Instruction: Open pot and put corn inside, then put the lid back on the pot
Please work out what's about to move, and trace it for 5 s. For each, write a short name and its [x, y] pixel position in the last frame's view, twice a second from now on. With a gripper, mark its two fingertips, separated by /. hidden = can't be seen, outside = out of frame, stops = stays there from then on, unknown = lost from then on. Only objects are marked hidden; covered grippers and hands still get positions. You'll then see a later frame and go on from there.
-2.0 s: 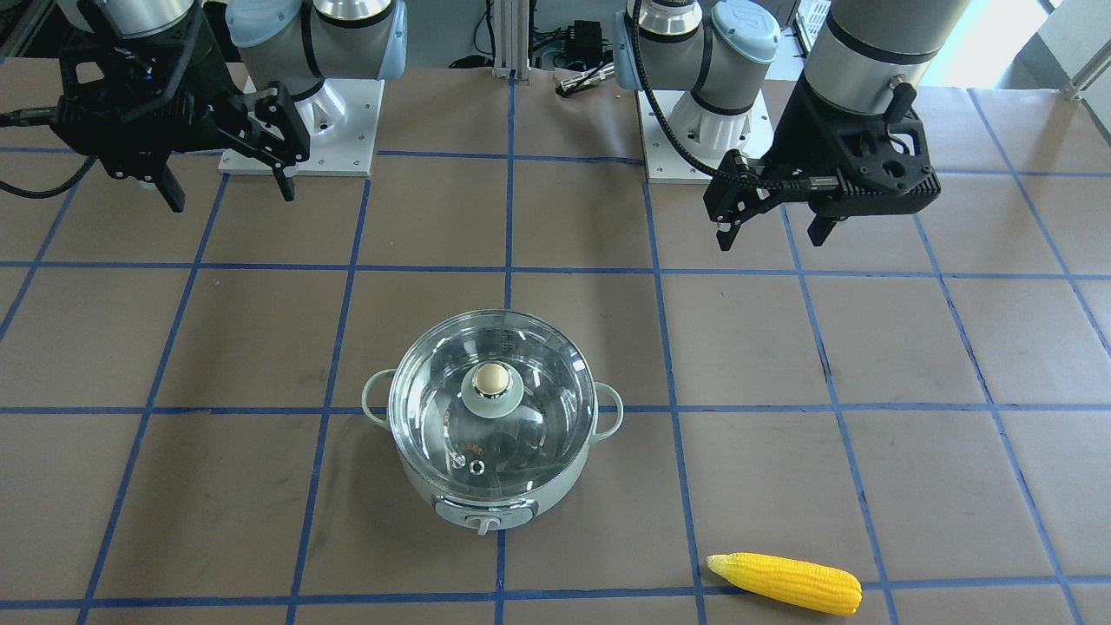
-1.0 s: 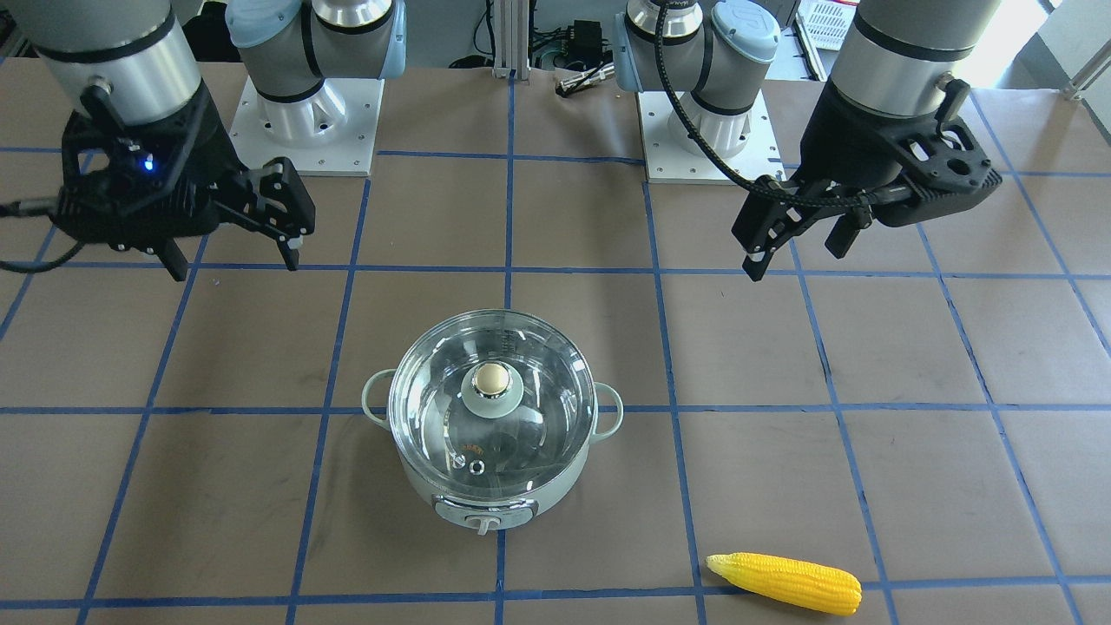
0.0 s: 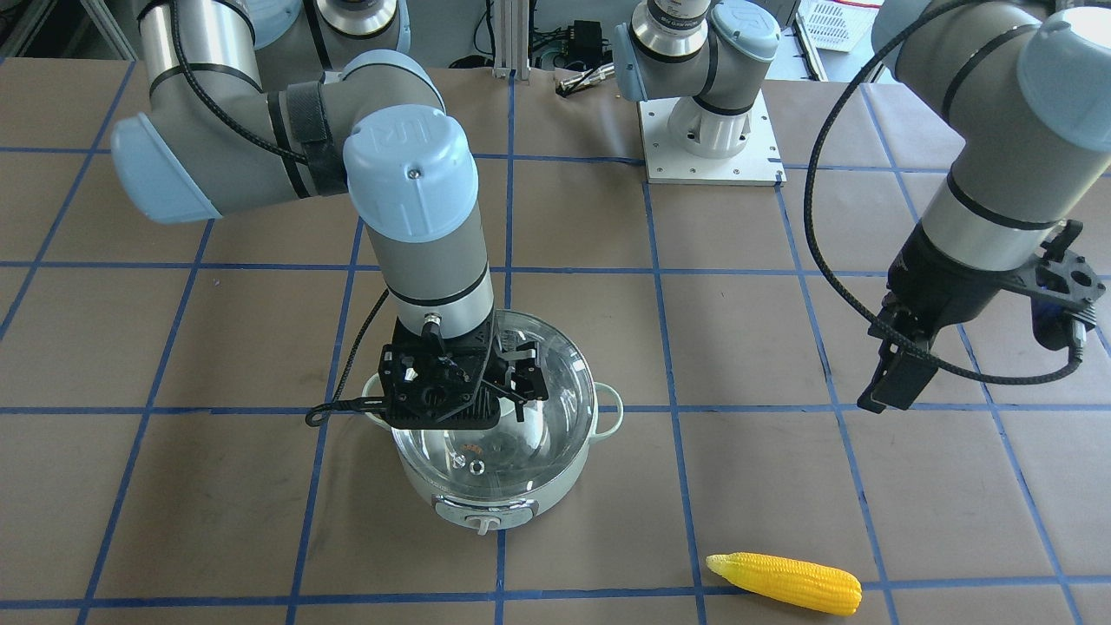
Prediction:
glass pot lid with knob: [491, 398] [491, 398] [491, 398] [494, 399] [484, 397] [343, 348] [213, 304] [149, 293] [84, 282] stops
yellow corn cob: [786, 582] [786, 582] [786, 582] [786, 582] [786, 582] [786, 582] [788, 580] [803, 571] [817, 561] [660, 490] [521, 423]
robot's left gripper: [875, 339]/[867, 405] [858, 420]/[858, 490] [835, 479]/[838, 549] [803, 499]/[808, 567] [809, 525]/[817, 595] [794, 535]/[803, 606] [783, 536]/[791, 604] [780, 556]/[784, 589] [804, 554]/[815, 590] [692, 498]/[699, 526] [507, 418]/[507, 443]
robot's right gripper: [510, 422]/[425, 420] [527, 414]/[449, 411] [522, 400]/[448, 396] [513, 400]/[466, 399] [513, 393]/[471, 392] [424, 338]/[375, 341] [212, 274]/[156, 277] [86, 254]/[27, 259] [75, 254]/[16, 261] stops

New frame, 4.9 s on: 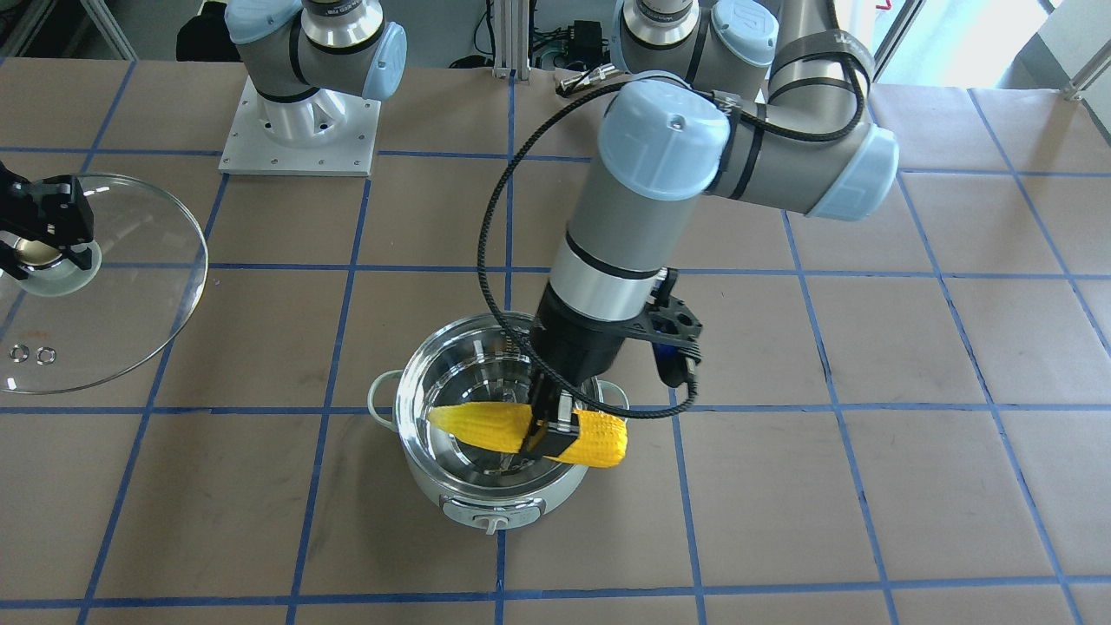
glass pot lid with knob: [78, 283] [76, 285] [76, 286] [77, 287] [80, 289] [84, 291] [109, 300] [271, 345] [433, 391] [495, 398] [508, 391]
yellow corn cob: [531, 432] [488, 394] [491, 401] [495, 408] [497, 413] [498, 418] stops
robot's left gripper: [536, 434]/[537, 460] [488, 391]/[486, 414] [494, 390]/[492, 413] [496, 381]/[493, 419] [503, 363]/[485, 424] [588, 381]/[540, 426] [776, 395]/[715, 425] [875, 312]/[802, 342] [856, 267]/[782, 295] [816, 265]/[739, 279] [808, 258]/[727, 258]
robot's right gripper: [74, 255]/[15, 261] [71, 256]/[12, 263] [71, 256]/[12, 263] [72, 257]/[12, 265] [72, 257]/[12, 265] [72, 257]/[12, 265] [92, 269]/[35, 271] [267, 327]/[215, 325] [449, 390]/[404, 384] [525, 400]/[483, 394] [520, 393]/[479, 388]

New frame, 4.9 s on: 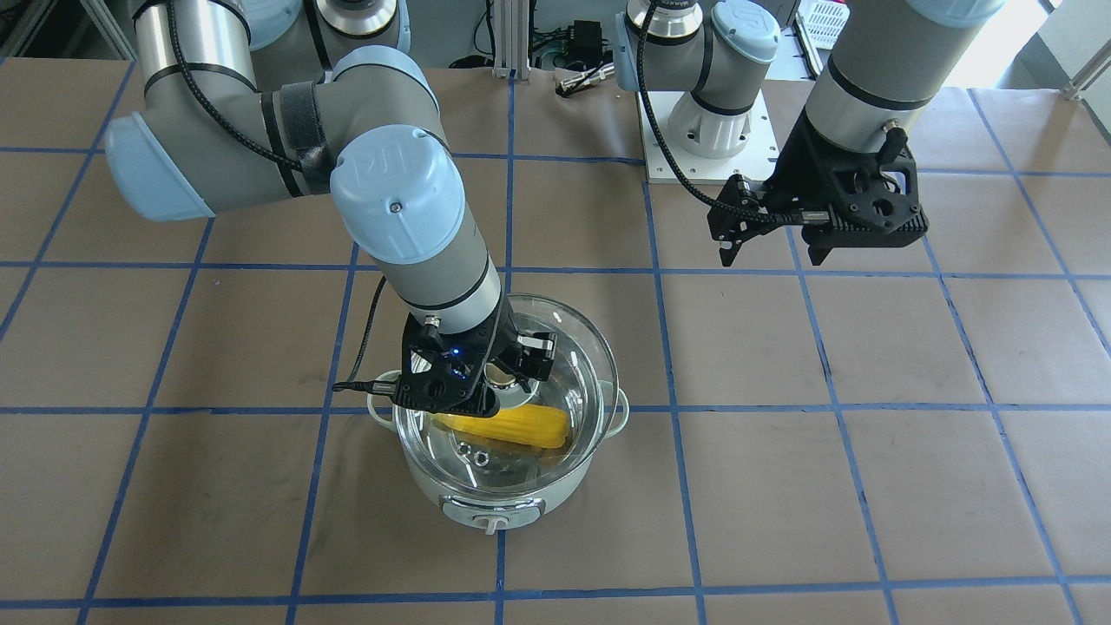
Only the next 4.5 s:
robot's left gripper: [808, 261]/[727, 262] [796, 254]/[716, 254] [780, 238]/[702, 238] stops
robot's right gripper: [521, 392]/[480, 387] [517, 398]/[475, 394] [514, 398]/[473, 395] [510, 397]/[469, 394] [508, 396]/[467, 392] [520, 399]/[460, 394] [474, 371]/[395, 374] [337, 245]/[239, 252] [326, 218]/[229, 226] [327, 220]/[231, 228]

